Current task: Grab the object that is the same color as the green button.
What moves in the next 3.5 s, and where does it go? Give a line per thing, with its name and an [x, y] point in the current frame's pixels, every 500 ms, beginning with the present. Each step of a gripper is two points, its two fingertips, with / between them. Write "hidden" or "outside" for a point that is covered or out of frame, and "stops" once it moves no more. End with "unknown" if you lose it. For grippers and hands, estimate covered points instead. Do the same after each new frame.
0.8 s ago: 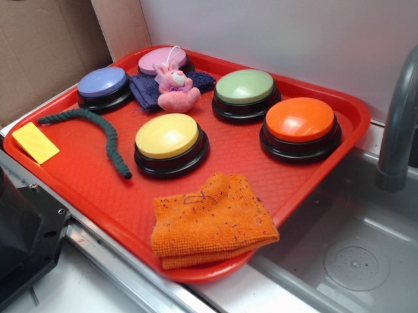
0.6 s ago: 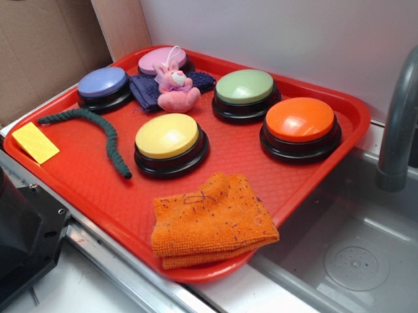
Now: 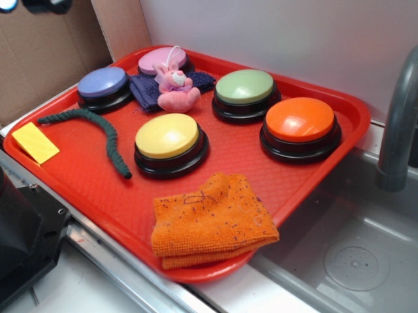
dark green rope: [102, 124] [102, 124] [102, 124] [100, 127] [98, 130] [96, 133] [98, 131] [110, 111]
robot's right gripper: [17, 16]/[59, 18] [60, 65]/[110, 59] [72, 107]/[122, 96] [82, 131]/[130, 119] [95, 143]/[135, 130] [107, 142]/[124, 135] [109, 132]/[122, 129] [116, 83]/[129, 83]

